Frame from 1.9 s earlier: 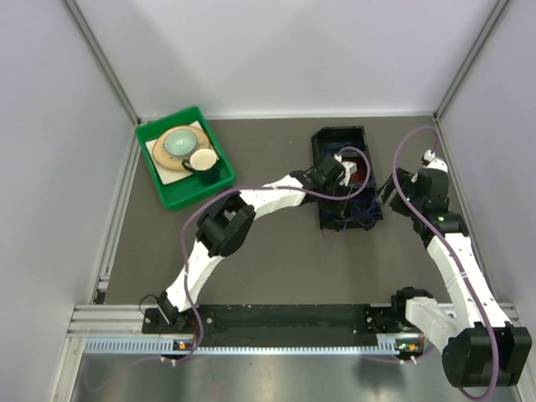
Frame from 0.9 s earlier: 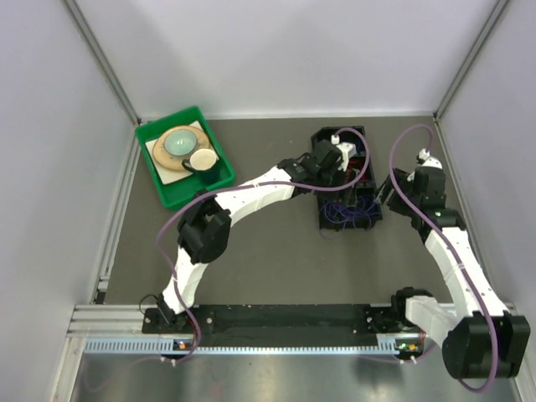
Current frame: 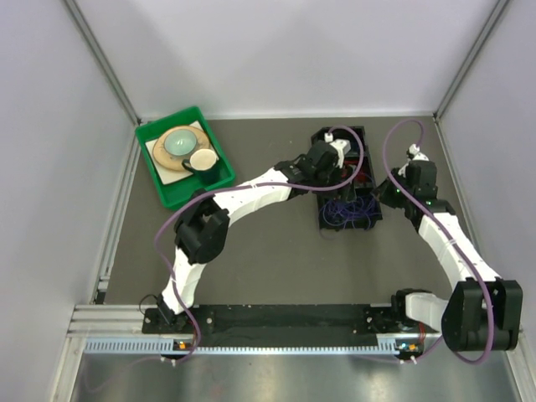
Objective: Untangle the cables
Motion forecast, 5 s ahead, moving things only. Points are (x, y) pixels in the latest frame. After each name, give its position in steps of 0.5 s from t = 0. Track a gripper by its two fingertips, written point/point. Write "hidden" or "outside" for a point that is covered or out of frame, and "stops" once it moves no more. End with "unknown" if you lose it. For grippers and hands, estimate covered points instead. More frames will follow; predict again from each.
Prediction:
robot's left gripper: (333, 192)/(353, 197) (326, 194)/(345, 195) (327, 185)/(347, 186) (313, 180)/(335, 180) (246, 171)/(267, 162) (228, 179)/(249, 168) stops
robot's right gripper: (374, 191)/(374, 192) (358, 200)/(358, 200) (359, 197)/(370, 202) (352, 184)/(371, 188) (325, 213)/(345, 209) (306, 220)/(322, 214) (305, 221)/(317, 216) (310, 217)/(315, 215) (316, 205)/(316, 205) (356, 187)/(356, 187) (346, 210)/(348, 210)

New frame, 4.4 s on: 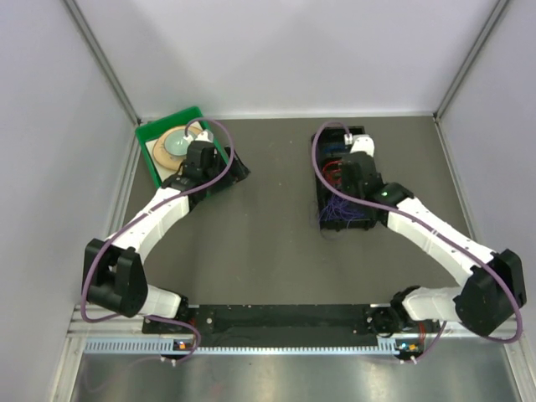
robot's right gripper: (348, 183)/(349, 183) (348, 209)/(348, 209) (346, 196)/(355, 196) (346, 205)/(370, 207) (343, 230)/(354, 232) (351, 205)/(351, 205) (358, 184)/(358, 184) (344, 209)/(344, 209) (323, 200)/(324, 200) (344, 185)/(345, 185) (357, 177)/(358, 178)

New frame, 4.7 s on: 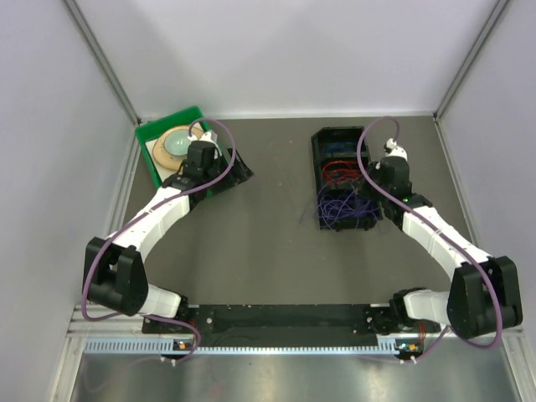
robot's left gripper: (231, 184)/(252, 174) (231, 184)/(252, 174) (232, 184)/(252, 174) (232, 184)/(253, 174) (233, 184)/(253, 174) (288, 184)/(310, 181) (314, 199)/(329, 197) (321, 198)/(321, 198) (337, 190)/(337, 190) (335, 214)/(335, 214) (331, 216)/(331, 216)
robot's right gripper: (354, 183)/(355, 183) (360, 174)/(361, 175) (358, 193)/(358, 193) (353, 197)/(363, 199) (356, 191)/(376, 195) (363, 188)/(386, 193) (371, 195)/(395, 201) (371, 197)/(394, 204) (377, 199)/(399, 208) (388, 213)/(403, 228) (388, 225)/(389, 226)

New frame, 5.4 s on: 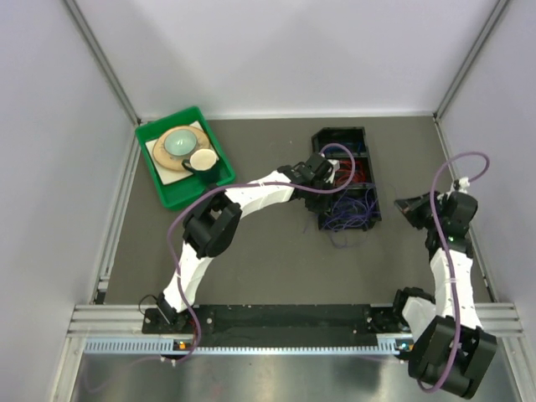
robot's left gripper: (330, 216)/(330, 216) (330, 216)/(330, 216) (331, 216)/(331, 216) (327, 207)/(337, 208) (316, 195)/(337, 199) (314, 226)/(336, 236) (315, 225)/(337, 235) (313, 222)/(327, 227) (318, 224)/(318, 224) (313, 216)/(313, 216) (327, 197)/(327, 197)
robot's right gripper: (396, 201)/(397, 201) (362, 198)/(362, 199) (357, 207)/(357, 207) stops

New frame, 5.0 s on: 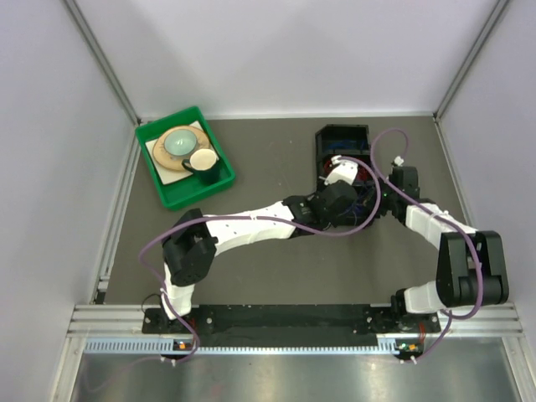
robot's left gripper: (329, 196)/(329, 196) (337, 182)/(337, 182) (355, 196)/(355, 196) (351, 211)/(351, 211) (351, 211)/(351, 211) (351, 211)/(351, 211) (349, 212)/(350, 212) (345, 203)/(353, 205) (344, 194)/(352, 195) (326, 173)/(333, 173) (315, 171)/(322, 171)
robot's right gripper: (356, 202)/(357, 202) (355, 201)/(356, 201) (356, 197)/(357, 197) (359, 194)/(361, 196) (364, 191)/(372, 197) (353, 199)/(357, 201) (351, 204)/(352, 205) (352, 202)/(353, 202) (352, 202)/(353, 202) (353, 201)/(355, 202) (354, 189)/(365, 195)

